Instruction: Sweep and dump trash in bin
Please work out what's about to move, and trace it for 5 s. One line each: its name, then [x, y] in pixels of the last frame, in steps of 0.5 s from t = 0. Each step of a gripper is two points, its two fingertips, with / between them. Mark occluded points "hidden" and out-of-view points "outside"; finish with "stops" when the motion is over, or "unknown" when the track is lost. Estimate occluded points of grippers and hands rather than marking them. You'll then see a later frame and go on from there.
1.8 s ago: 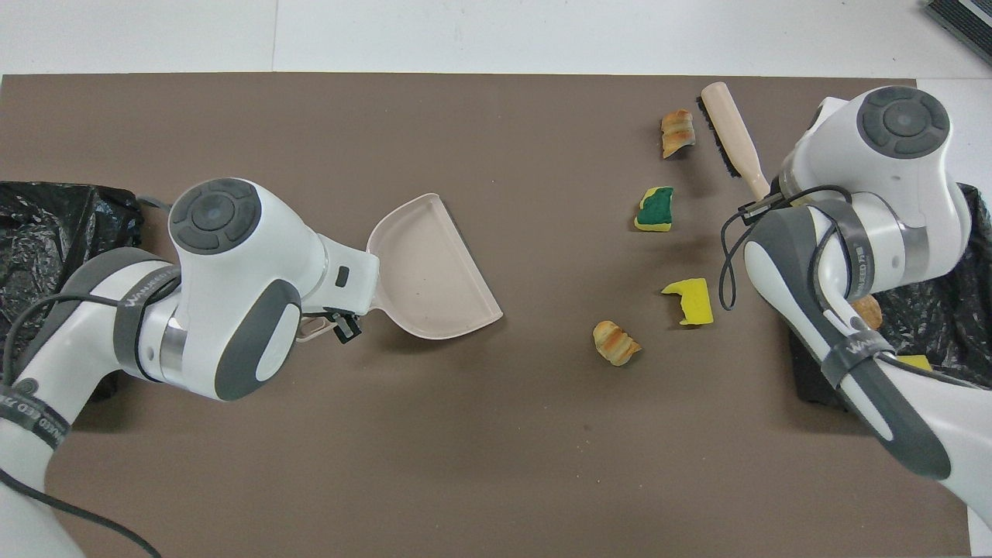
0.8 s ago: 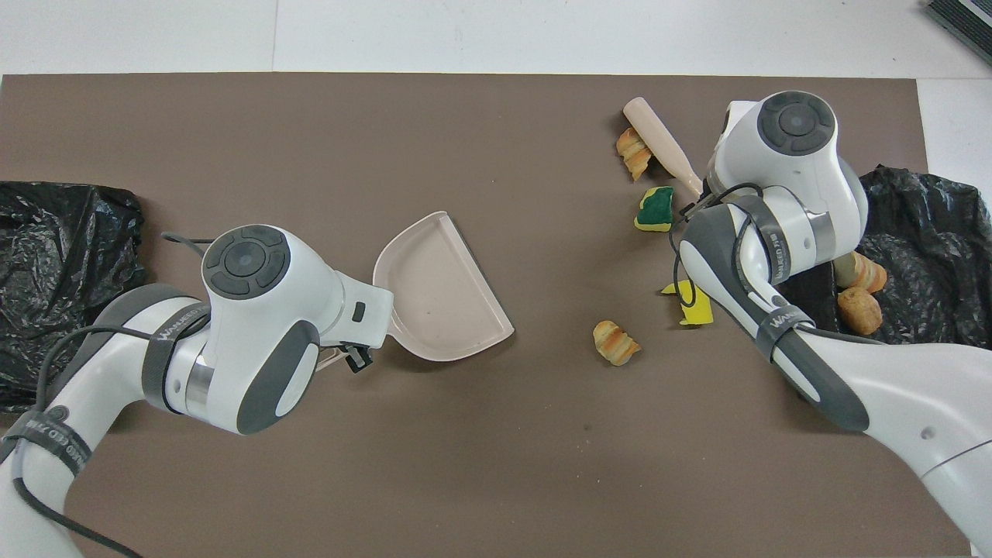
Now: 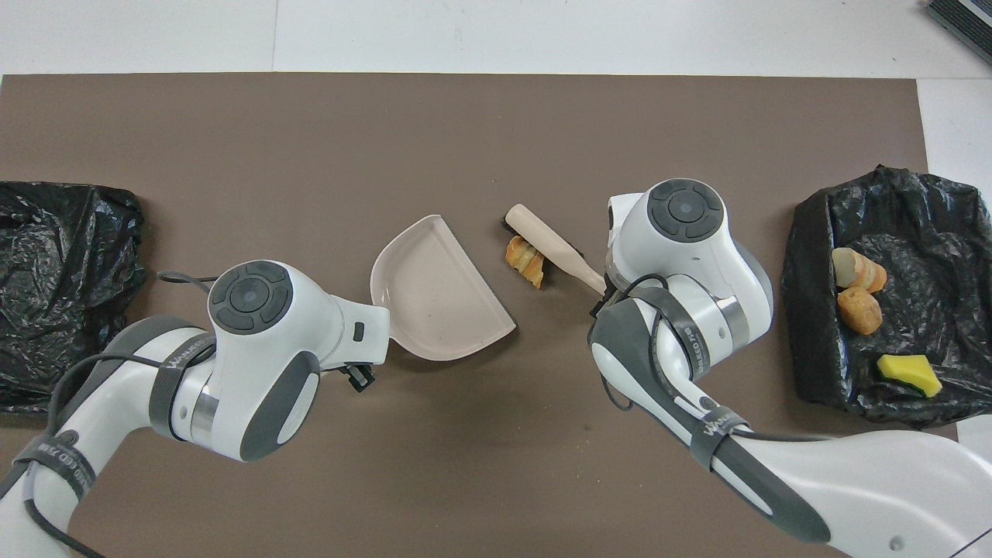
beige dustpan: [428, 298] [426, 296] [431, 319] [436, 329] stops
beige hand brush: [575, 265] [575, 287] [691, 256] [735, 271] [686, 282] [629, 297] [573, 317] [547, 324] [602, 325] [679, 336] [670, 360]
croissant piece: [525, 260] [516, 285] [518, 285] [518, 285] [518, 285] [518, 285] [498, 299] [470, 309] [460, 308] stops
green and yellow sponge piece: hidden hidden [645, 237] [648, 234] [622, 236] [577, 251] [526, 278] [494, 294] [485, 298] stops
yellow sponge piece: hidden hidden [690, 301] [690, 301] [662, 310] [641, 318] hidden hidden [639, 319] [639, 319] [623, 326]
robot's left gripper: [363, 368]/[339, 341] [358, 361]/[346, 347] [347, 357]/[341, 338] stops
robot's right gripper: [619, 290]/[610, 302] [630, 314]/[620, 326] [734, 292]/[723, 302] [768, 316]/[753, 321] [721, 335]/[705, 337] [655, 346]/[640, 351] [589, 371]/[574, 378] [535, 384]/[520, 390] [647, 373]/[631, 377] [717, 385]/[700, 385] [676, 416]/[660, 416]

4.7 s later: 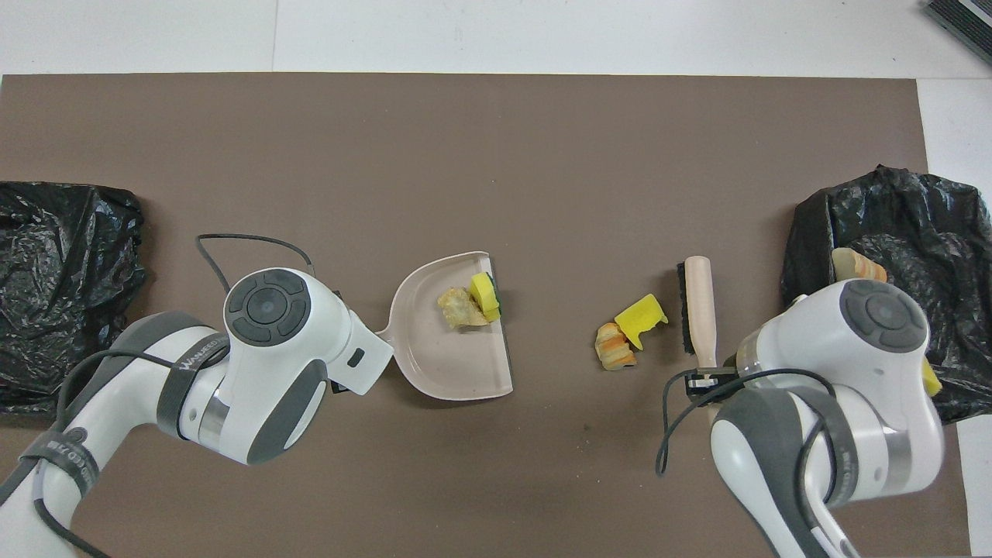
beige dustpan: [436, 329] [436, 327] [435, 327] [433, 325] [427, 319] [410, 304] [399, 299] [403, 314] stops
beige hand brush: [704, 343] [645, 374] [587, 363] [504, 336] [491, 335] [530, 327] [563, 319] [557, 320] [504, 339] [510, 344] [546, 333]
croissant piece: [460, 308] [460, 308] [459, 307] [450, 305] [432, 303] [415, 287] [404, 282] [407, 299] [403, 307] [393, 313] [393, 308]
striped croissant piece: [614, 346] [594, 361] [560, 368] [493, 351] [475, 334] [466, 328] [461, 330] [463, 347] [462, 352] [449, 354] [447, 351]
green and yellow sponge piece: [485, 298] [485, 296] [483, 294] [474, 292] [451, 290] [440, 260] [433, 245] [434, 264] [424, 270] [410, 270] [408, 267]
yellow sponge piece: [639, 319] [611, 330] [564, 327] [493, 298] [470, 298] [486, 282] [498, 270] [486, 277] [445, 299] [431, 304] [433, 301]
robot's left gripper: [350, 356]/[346, 337] [350, 355]/[347, 336] [350, 355]/[346, 336] [350, 355]/[346, 336] [346, 353]/[341, 334] [313, 335]/[306, 316] [315, 345]/[308, 327] [322, 361]/[316, 343] [324, 362]/[317, 344] [324, 362]/[317, 344] [302, 342]/[294, 325]
robot's right gripper: [718, 398]/[701, 398] [651, 426]/[634, 425] [583, 417]/[568, 414] [496, 392]/[480, 389] [500, 393]/[482, 394] [551, 380]/[535, 387] [601, 365]/[586, 371] [593, 364]/[578, 370] [518, 398]/[504, 405] [555, 386]/[541, 393] [614, 380]/[599, 387]

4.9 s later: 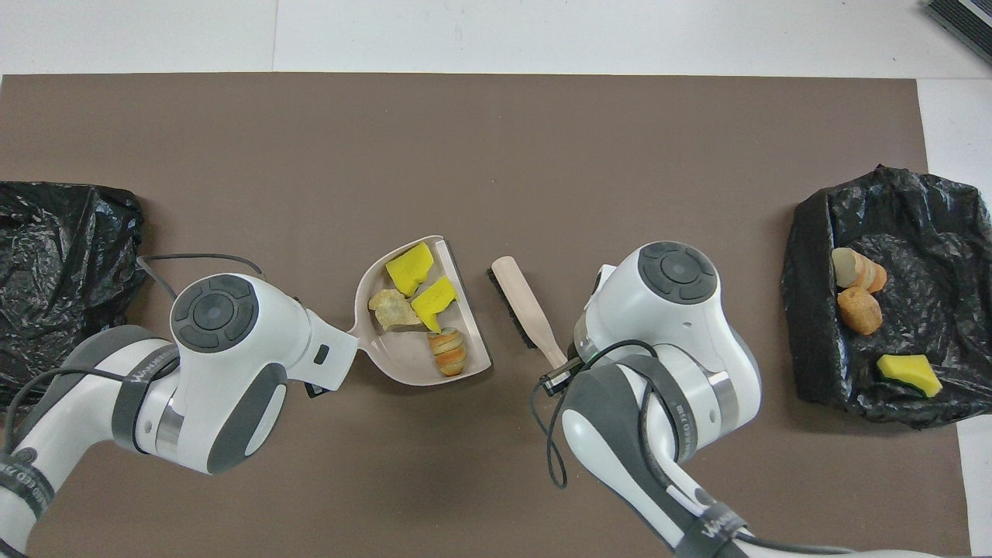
beige dustpan: [406, 316] [379, 300] [273, 288] [111, 300] [0, 310] hidden hidden hidden hidden hidden [0, 201]
beige hand brush: [543, 335] [556, 336] [534, 377] [485, 438] [466, 463] stops
croissant piece: [394, 310] [366, 295] [262, 283] [171, 288] hidden hidden hidden hidden [11, 308] stops
striped croissant piece: [448, 352] [424, 336] [326, 325] [159, 343] [33, 357] hidden hidden [30, 311] [59, 319] stops
green and yellow sponge piece: [409, 268] [379, 250] [277, 232] [120, 236] [0, 240] hidden hidden hidden hidden hidden hidden
yellow sponge piece: [434, 302] [407, 285] [305, 268] [141, 279] [15, 288] hidden hidden [27, 253] stops
robot's left gripper: [314, 350]/[306, 332] [244, 341]/[235, 323] [81, 353]/[77, 331] outside outside outside outside outside outside outside outside
robot's right gripper: [605, 377]/[591, 384] [590, 409]/[572, 414] [525, 481]/[507, 484] [489, 524]/[471, 525] [490, 519]/[454, 522] [527, 467]/[460, 472] [601, 370]/[530, 383] [699, 303]/[628, 324] [795, 256]/[719, 274] [911, 237]/[828, 242] [957, 272]/[869, 272]

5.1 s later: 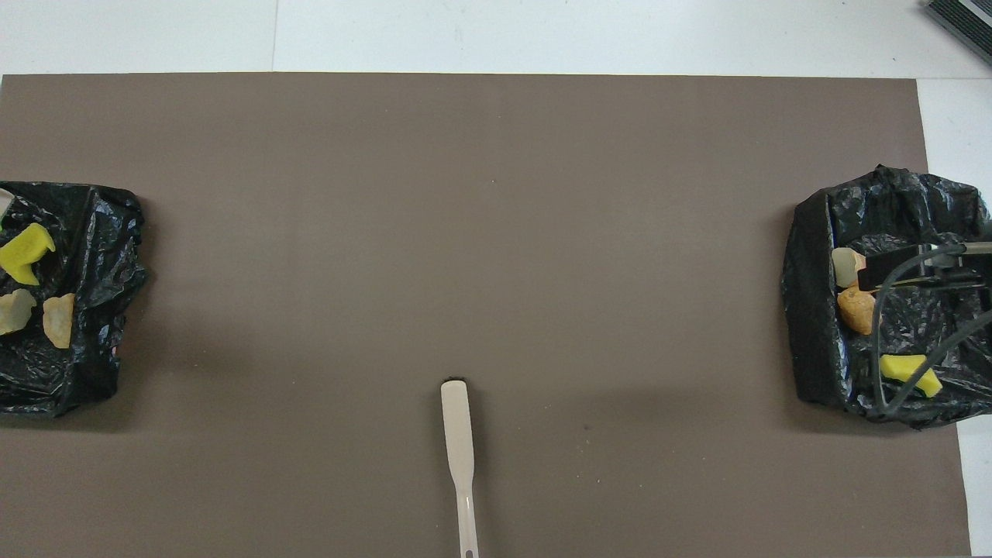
beige dustpan: [0, 201] [0, 197] [0, 195] hidden [0, 257] [65, 237] [188, 228] [330, 213] [438, 202] [459, 212] [469, 228]
robot's left gripper: outside outside outside outside outside outside [184, 315]/[163, 300] [361, 292]/[339, 286] [439, 287]/[419, 286] [460, 300]/[440, 298] [466, 313]/[447, 311]

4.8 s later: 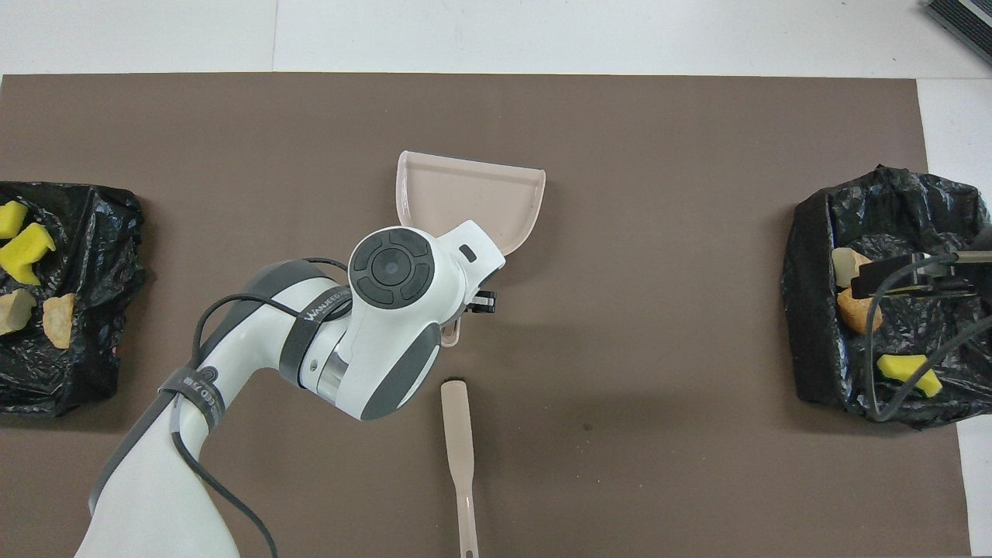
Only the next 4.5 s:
robot's left gripper: [464, 306]/[445, 305] [468, 312]/[449, 311] [477, 291]/[421, 297] [401, 259]/[339, 271] [302, 274]/[234, 281] [222, 268]/[153, 274] [144, 260]/[69, 260] [66, 260]/outside [81, 260]/outside [68, 259]/outside

